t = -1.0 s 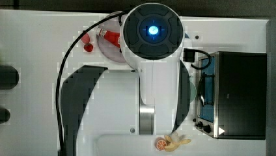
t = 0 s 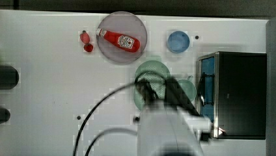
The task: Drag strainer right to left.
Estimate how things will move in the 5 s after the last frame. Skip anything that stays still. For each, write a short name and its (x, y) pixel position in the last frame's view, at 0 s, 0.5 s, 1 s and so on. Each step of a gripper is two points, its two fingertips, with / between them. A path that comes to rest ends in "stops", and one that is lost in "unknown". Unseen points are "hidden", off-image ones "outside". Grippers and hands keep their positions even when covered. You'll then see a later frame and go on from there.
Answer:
green oval strainer: (152, 88) (152, 88) (152, 88) (149, 90) (143, 91) (128, 92) (110, 95) (98, 93) (87, 91) (71, 90) (59, 90)
gripper: (163, 112)/(147, 86) (149, 107)/(145, 87) (145, 106)/(143, 89) (138, 104)/(137, 87) (132, 101)/(131, 84) (113, 106)/(113, 88) (95, 107)/(95, 90) (83, 104)/(84, 86) (73, 102)/(74, 84) (60, 101)/(62, 83) (48, 105)/(48, 87)

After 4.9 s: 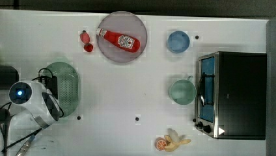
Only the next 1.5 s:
gripper: (49, 102)/(49, 85) (46, 106)/(45, 88) (59, 99)/(54, 79) (116, 84)/(106, 57)

